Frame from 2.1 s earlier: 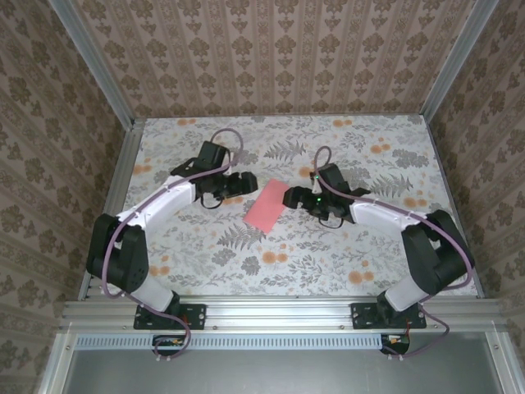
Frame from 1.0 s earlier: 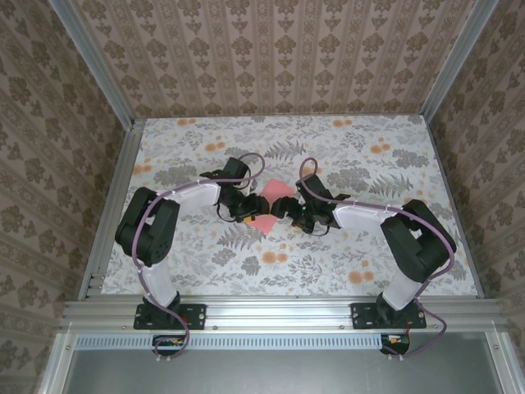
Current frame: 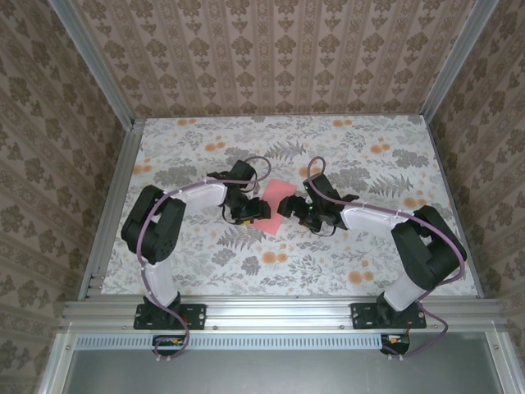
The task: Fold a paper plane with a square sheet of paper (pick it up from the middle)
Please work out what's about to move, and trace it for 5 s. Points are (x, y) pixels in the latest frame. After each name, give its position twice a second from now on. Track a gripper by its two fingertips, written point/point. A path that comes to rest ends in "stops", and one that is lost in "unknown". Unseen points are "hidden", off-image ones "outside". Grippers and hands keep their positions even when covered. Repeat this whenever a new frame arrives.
pink paper sheet: (273, 207) (276, 210) (277, 212) stops
robot's left gripper: (253, 222)/(267, 219) (259, 224)/(273, 218) (271, 200)/(279, 197) (268, 199)/(276, 195) (267, 199)/(275, 195) (267, 199)/(275, 195) (267, 199)/(275, 195) (266, 196)/(276, 191) (265, 201)/(274, 197) stops
robot's right gripper: (281, 212)/(299, 222) (290, 214)/(308, 224) (289, 218)/(304, 227) (277, 227)/(292, 236) (274, 229)/(287, 238) (271, 228)/(280, 235) (279, 230)/(280, 231) (287, 234)/(287, 234) (289, 236)/(291, 237) (291, 234)/(292, 235) (282, 226)/(283, 226)

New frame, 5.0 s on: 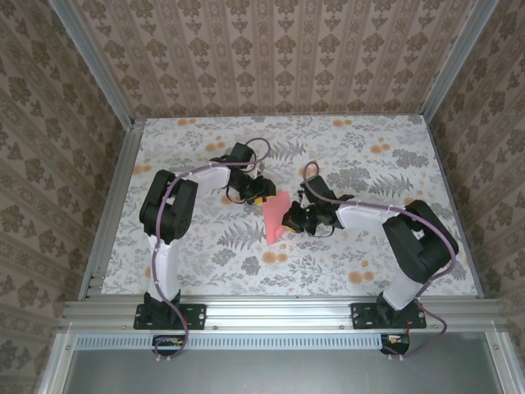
robot's right gripper: (282, 225)/(282, 226) (273, 222)/(273, 222) (270, 221)/(271, 221) (271, 222)/(271, 222) (272, 223)/(272, 223) (272, 224)/(273, 224) (274, 224)/(275, 225) (274, 224)/(276, 225) (272, 223)/(276, 225) stops

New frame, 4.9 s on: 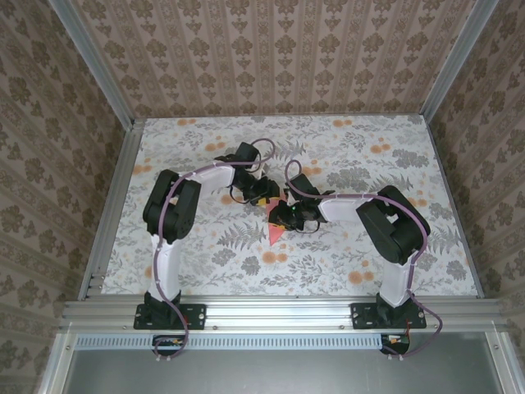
robot's left gripper: (268, 202)/(278, 198) (252, 199)/(261, 194) (249, 208)/(255, 205) (266, 218)/(267, 218) (268, 222)/(268, 222) stops
robot's right gripper: (270, 222)/(274, 225) (269, 222)/(274, 225) (273, 224)/(273, 224) (273, 224)/(273, 224) (273, 224)/(273, 224) (272, 224)/(272, 224) (274, 233)/(274, 233) (269, 237)/(269, 237) (269, 240)/(269, 240) stops

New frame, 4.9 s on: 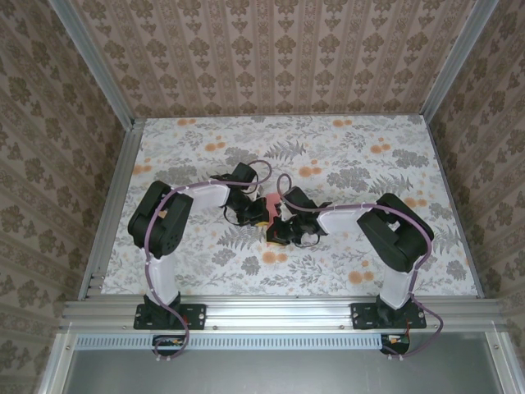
robot's left gripper: (266, 223)/(267, 223) (266, 223)/(267, 223) (266, 223)/(267, 223) (266, 223)/(267, 223) (265, 221)/(269, 220) (267, 235)/(270, 235) (268, 237)/(268, 236) stops
robot's right gripper: (266, 242)/(267, 242) (267, 244)/(267, 244) (274, 225)/(275, 226) (277, 230)/(278, 231) (277, 231)/(278, 231) (277, 229)/(277, 230) (277, 229)/(277, 229) (280, 227)/(280, 227) (284, 219)/(285, 220) (286, 218)/(287, 218) (285, 210)/(286, 210)

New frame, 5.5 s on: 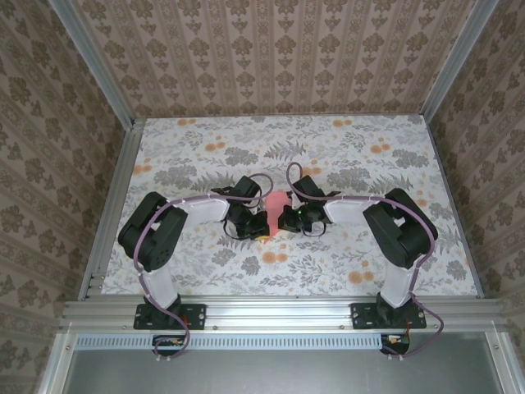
robot's left gripper: (266, 237)/(266, 237) (266, 238)/(266, 238) (266, 237)/(266, 237) (265, 234)/(268, 233) (260, 222)/(270, 219) (266, 220)/(269, 219) (262, 219)/(263, 219) (262, 217)/(262, 217) (260, 217)/(261, 216) (255, 216)/(259, 214) (247, 215)/(258, 211)
robot's right gripper: (279, 228)/(280, 228) (284, 222)/(285, 222) (295, 211)/(296, 211) (297, 213)/(305, 217) (290, 209)/(301, 217) (289, 209)/(300, 217) (282, 212)/(293, 219) (279, 213)/(288, 220) (275, 214)/(282, 219) (275, 215)/(280, 218) (279, 212)/(279, 212)

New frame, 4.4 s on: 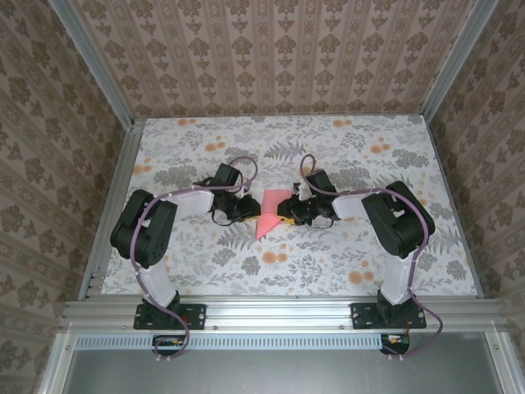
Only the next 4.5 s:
pink paper sheet: (274, 211) (274, 209) (285, 204) (291, 208) (294, 211) (295, 213) (296, 214) (296, 216) stops
robot's left gripper: (256, 216)/(260, 215) (250, 218)/(258, 215) (240, 200)/(262, 199) (246, 206)/(267, 214) (267, 211)/(279, 225) (278, 216)/(283, 228) (280, 217)/(283, 225) (282, 219)/(283, 221) (282, 219)/(286, 225) (285, 218)/(289, 224)
robot's right gripper: (275, 215)/(280, 218) (277, 215)/(277, 215) (284, 205)/(284, 205) (286, 208)/(286, 208) (293, 217)/(293, 218) (291, 218)/(291, 219) (291, 217)/(291, 218) (295, 200)/(303, 213) (296, 209)/(305, 219) (296, 212)/(303, 220)

